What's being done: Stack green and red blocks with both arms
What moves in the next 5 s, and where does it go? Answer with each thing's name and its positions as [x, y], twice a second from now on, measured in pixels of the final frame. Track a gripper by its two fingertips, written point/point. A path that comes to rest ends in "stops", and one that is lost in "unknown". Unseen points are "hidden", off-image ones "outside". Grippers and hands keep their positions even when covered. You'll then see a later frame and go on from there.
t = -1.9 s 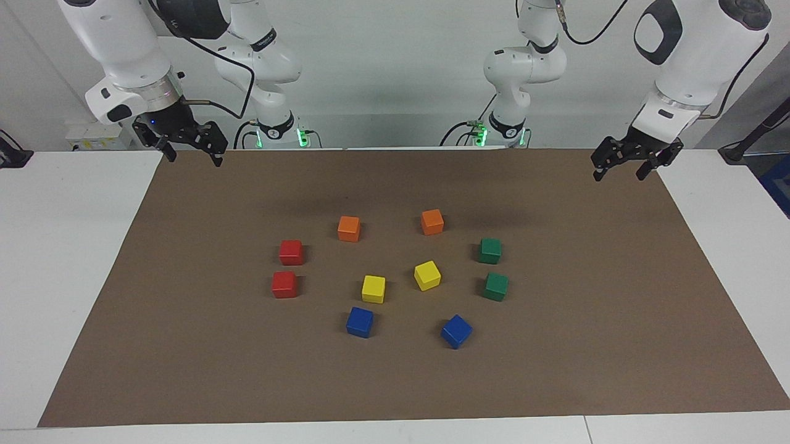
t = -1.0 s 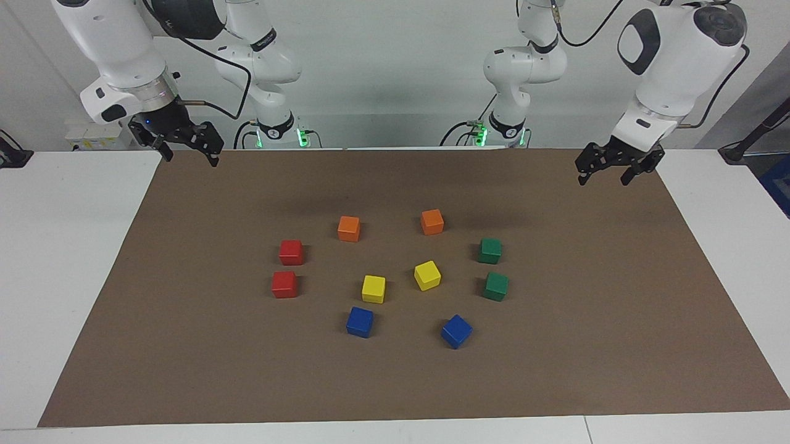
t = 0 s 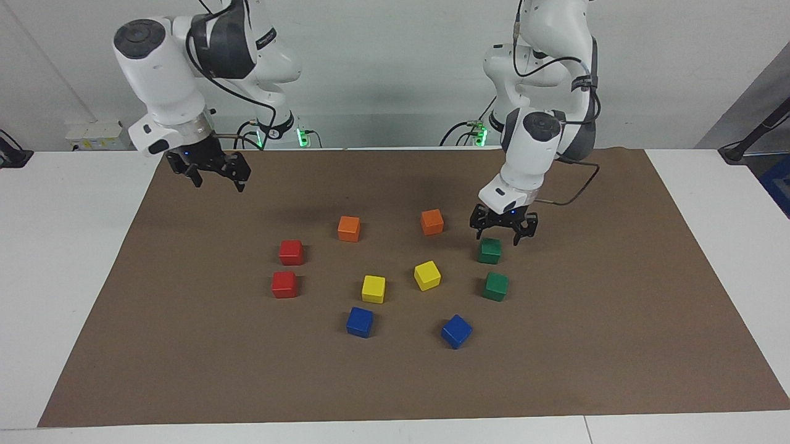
red block: [291, 253] [291, 253] [291, 253] [291, 253] [291, 253] [293, 253] [273, 240] [216, 240] [217, 254] stops
green block: [490, 250] [490, 250] [490, 250] [487, 251] [497, 253] [590, 243] [612, 244] stops
robot's left gripper: [480, 238]/[514, 244] [475, 251]/[508, 258] [472, 256]/[504, 263] [471, 252]/[498, 257] [482, 255]/[501, 258] [581, 245]/[601, 247] [602, 245]/[619, 245] [597, 252]/[615, 251] [605, 245]/[639, 248] [544, 262]/[582, 269] [499, 272]/[534, 282]
robot's right gripper: [202, 184]/[241, 189] [253, 219]/[288, 224] [269, 236]/[303, 239] [272, 244]/[305, 245] [274, 250]/[307, 251] [282, 251]/[308, 251] [270, 235]/[290, 236] [206, 236]/[227, 235] [207, 253]/[227, 251] [207, 257]/[226, 255] [201, 256]/[232, 253]

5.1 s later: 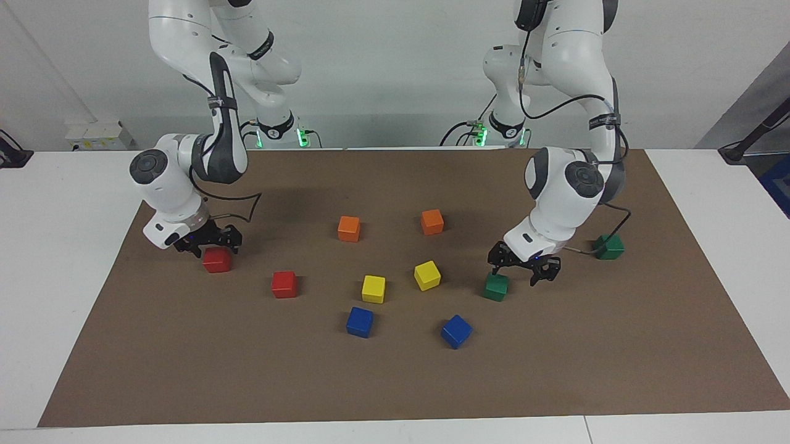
red block: [284, 285] [284, 285] [284, 285] [284, 285] [284, 285] [286, 285] [269, 264] [241, 241] [223, 243] [205, 244] [209, 248]
green block: [496, 286] [496, 286] [496, 286] [496, 287] [496, 288] [525, 281] [592, 250] [632, 232] [628, 236] stops
robot's left gripper: [496, 273]/[531, 283] [477, 279]/[512, 289] [480, 281]/[514, 290] [479, 283]/[512, 292] [482, 288]/[506, 295] [493, 289]/[513, 294] [594, 240]/[615, 243] [616, 235]/[635, 237] [608, 239]/[627, 241] [611, 241]/[629, 244] [614, 244]/[633, 246]
robot's right gripper: [200, 255]/[234, 251] [215, 230]/[252, 229] [247, 252]/[283, 250] [254, 267]/[291, 266] [262, 281]/[298, 280] [271, 285]/[305, 285] [271, 268]/[292, 269] [209, 217]/[232, 217] [192, 231]/[213, 230] [199, 244]/[220, 243] [202, 248]/[223, 246]

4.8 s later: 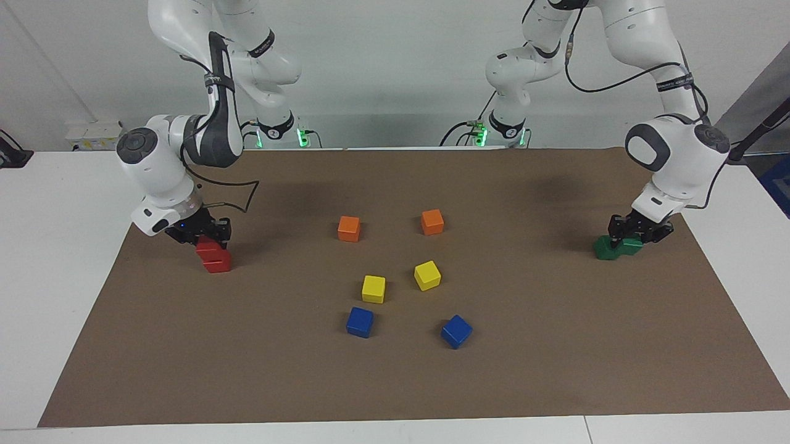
robot's left gripper: [615, 246]/[635, 248] [607, 238]/[626, 240] [607, 238]/[625, 240] [607, 240]/[626, 243] [607, 243]/[626, 246] [596, 240]/[629, 246] [607, 235]/[641, 241] [636, 212]/[674, 215] [617, 178]/[653, 178] [609, 168]/[648, 168] [613, 167]/[654, 166]
robot's right gripper: [202, 248]/[223, 247] [203, 247]/[223, 246] [202, 246]/[222, 246] [201, 249]/[221, 248] [200, 249]/[222, 248] [193, 247]/[228, 245] [189, 227]/[227, 225] [174, 173]/[216, 172] [162, 152]/[205, 152] [155, 153]/[199, 154] [154, 153]/[198, 154]

